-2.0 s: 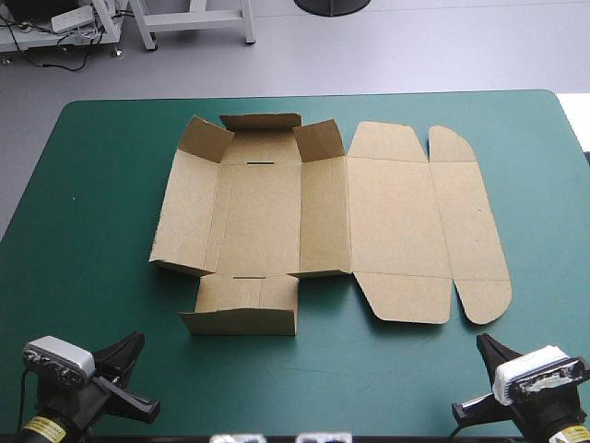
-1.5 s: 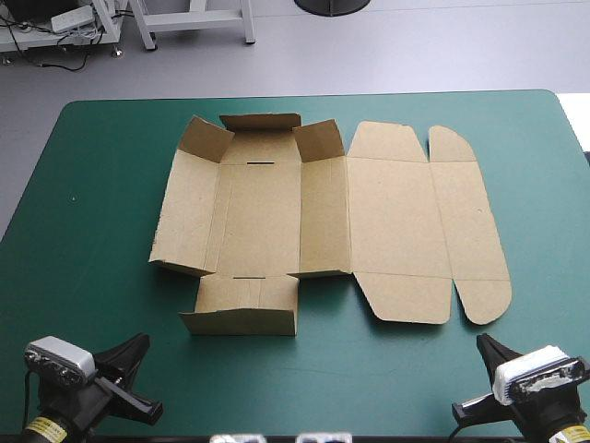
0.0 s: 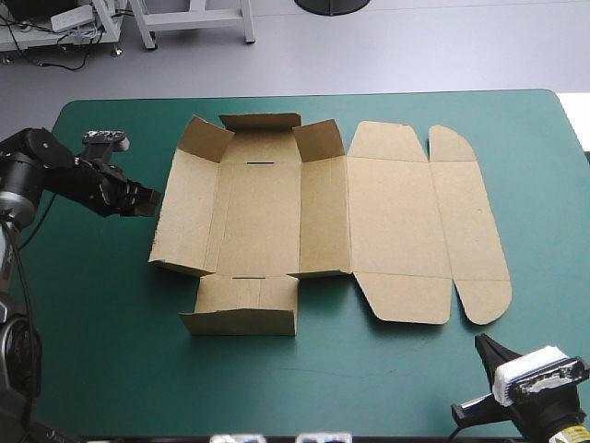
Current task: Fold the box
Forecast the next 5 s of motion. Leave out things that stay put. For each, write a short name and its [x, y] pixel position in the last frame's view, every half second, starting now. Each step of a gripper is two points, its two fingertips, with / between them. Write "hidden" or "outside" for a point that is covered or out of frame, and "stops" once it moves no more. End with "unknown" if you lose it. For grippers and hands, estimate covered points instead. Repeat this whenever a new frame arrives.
brown cardboard box: [328, 220] [328, 220] [330, 220] [321, 185] [318, 225] [317, 288] [299, 305] [298, 318] stops
left gripper: [159, 197]/[154, 211] [170, 216]/[162, 223] [195, 232]/[189, 234] [193, 174]/[188, 176] [206, 165]/[204, 170] [226, 175]/[228, 183] [245, 178]/[246, 189] [255, 201]/[254, 211] [259, 203]/[258, 213] [263, 202]/[262, 212] [267, 201]/[265, 212]
right gripper: [477, 338]/[483, 335] [477, 338]/[483, 335] [477, 338]/[483, 335] [478, 336]/[485, 334] [492, 321]/[499, 318] [509, 302]/[518, 298] [520, 262]/[529, 258] [516, 235]/[524, 232] [500, 201]/[504, 196] [463, 204]/[466, 199] [427, 206]/[429, 202]

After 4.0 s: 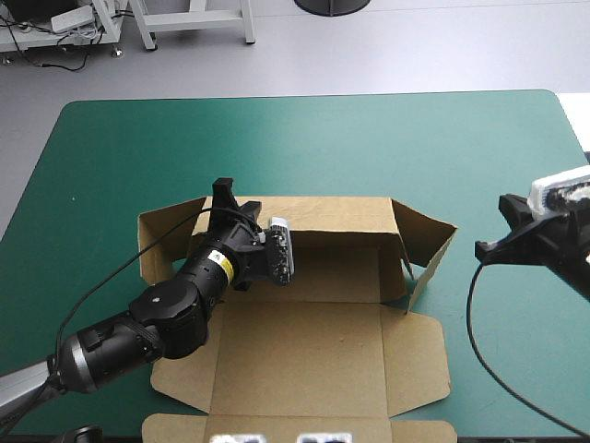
brown cardboard box: [298, 319] [299, 319] [300, 319] [300, 319] [299, 319] [299, 318] [299, 318] [299, 319] [309, 317] [320, 314] [333, 311]
left gripper: [259, 203]/[258, 213] [263, 202]/[261, 212] [267, 201]/[265, 212] [268, 200]/[266, 210] [269, 199]/[267, 209] [270, 197]/[268, 208] [270, 197]/[268, 208] [266, 197]/[265, 208] [271, 198]/[271, 208] [279, 199]/[278, 209] [287, 202]/[287, 212]
right gripper: [501, 201]/[505, 196] [464, 204]/[467, 199] [428, 206]/[430, 202] [418, 223]/[420, 218] [414, 243]/[417, 237] [411, 263]/[414, 257] [397, 281]/[417, 260] [389, 281]/[411, 257] [388, 273]/[410, 250] [387, 264]/[409, 242] [383, 254]/[405, 234]

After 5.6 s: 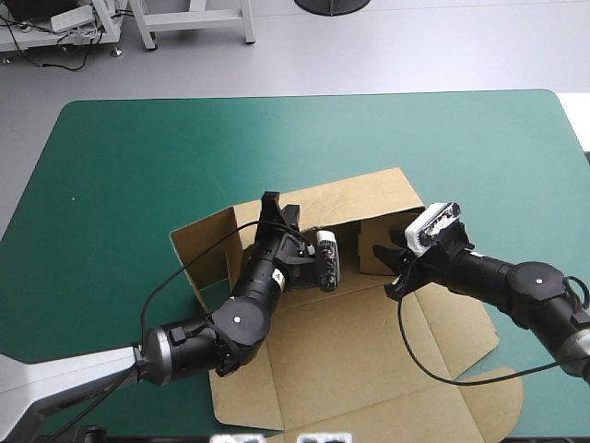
brown cardboard box: [343, 309] [343, 309] [344, 309] [345, 310] [344, 311] [334, 317] [328, 320] [335, 322] [336, 322] [337, 314] [346, 306]
left gripper: [296, 206]/[295, 216] [296, 206]/[295, 216] [298, 206]/[297, 217] [301, 208]/[300, 218] [301, 209]/[300, 219] [303, 219]/[305, 242] [255, 227]/[269, 245] [167, 191]/[189, 205] [173, 163]/[196, 171] [117, 154]/[138, 156] [107, 165]/[127, 168]
right gripper: [373, 248]/[391, 234] [387, 263]/[402, 248] [402, 259]/[425, 239] [396, 240]/[420, 226] [406, 227]/[420, 220] [399, 231]/[411, 224] [397, 234]/[408, 227] [405, 235]/[416, 229] [415, 237]/[426, 231] [424, 228]/[435, 222] [412, 207]/[424, 203]

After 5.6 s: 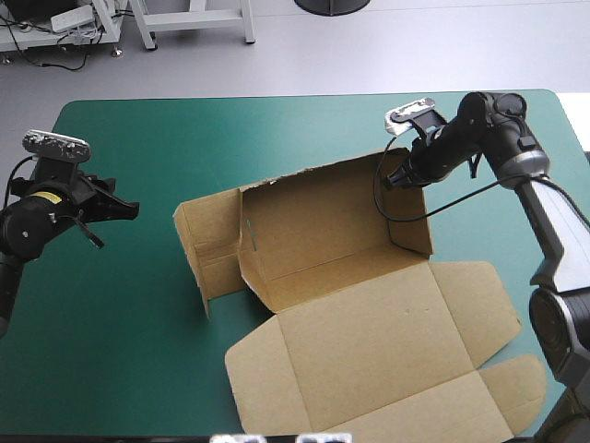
brown cardboard box: [357, 296] [358, 288] [352, 290] [352, 284] [352, 256] [353, 236] [355, 229] [360, 227] [367, 226] [364, 225] [353, 224]
left gripper: [95, 178]/[114, 181] [96, 177]/[115, 180] [96, 176]/[115, 179] [96, 176]/[116, 179] [94, 174]/[113, 177] [96, 178]/[115, 181] [106, 189]/[125, 195] [154, 202]/[164, 212] [209, 204]/[212, 216] [235, 197]/[235, 210] [230, 185]/[235, 201]
right gripper: [400, 183]/[411, 182] [390, 175]/[402, 174] [392, 184]/[410, 182] [394, 196]/[413, 193] [405, 169]/[420, 165] [420, 151]/[433, 146] [439, 147]/[454, 141] [440, 144]/[455, 138] [438, 138]/[452, 132] [432, 134]/[447, 129] [422, 133]/[437, 128]

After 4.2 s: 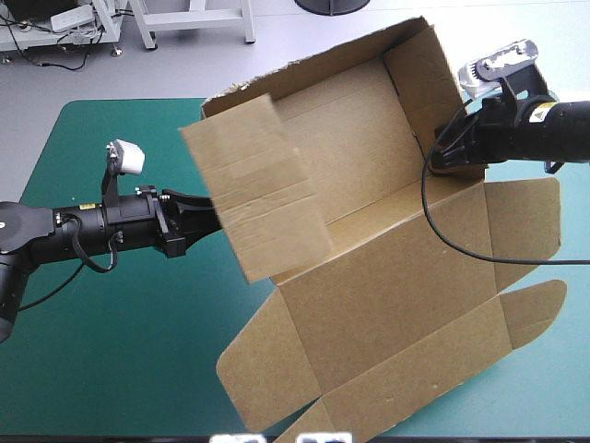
brown cardboard box: [369, 226] [361, 225] [347, 224] [329, 224] [314, 224] [301, 229] [304, 260] [317, 302] [310, 304] stops
left gripper: [233, 204]/[233, 214] [235, 192]/[237, 207] [224, 180]/[231, 197] [210, 175]/[226, 190] [203, 174]/[217, 180] [196, 174]/[207, 172] [194, 189]/[205, 189] [210, 235]/[221, 237] [214, 233]/[224, 235] [226, 230]/[236, 232] [226, 234]/[237, 237]
right gripper: [437, 136]/[452, 130] [428, 133]/[443, 128] [418, 133]/[432, 129] [398, 137]/[412, 133] [381, 141]/[395, 137] [368, 148]/[380, 144] [368, 180]/[380, 176] [378, 227]/[389, 224] [375, 235]/[386, 233] [379, 235]/[390, 233] [378, 241]/[389, 239]

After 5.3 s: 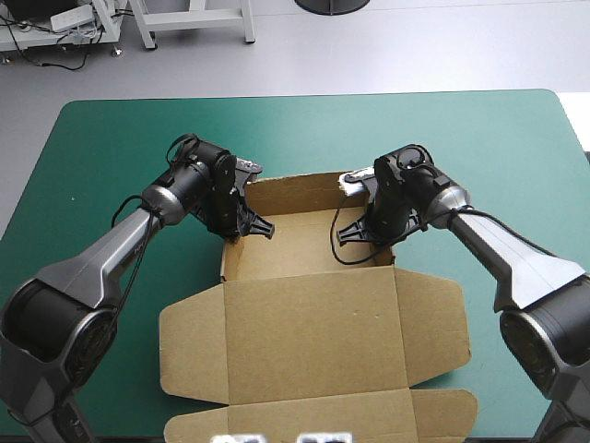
brown cardboard box: [313, 309] [313, 311] [310, 298] [308, 285] [308, 282] [308, 282] [327, 291] [399, 271] [450, 256] [475, 258] [475, 258]
left gripper: [227, 237]/[237, 240] [220, 234]/[250, 245] [208, 217]/[236, 225] [181, 196]/[209, 200] [145, 232]/[173, 237] [120, 285]/[147, 292] [110, 303]/[137, 310] [107, 304]/[134, 311] [106, 303]/[133, 310] [106, 303]/[133, 309] [111, 289]/[138, 296]
right gripper: [378, 246]/[389, 243] [362, 256]/[397, 246] [366, 242]/[402, 230] [370, 223]/[395, 227] [369, 212]/[387, 226] [366, 209]/[390, 210] [367, 210]/[386, 202] [434, 186]/[447, 181] [495, 181]/[515, 175] [526, 197]/[560, 190] [521, 139]/[543, 141]

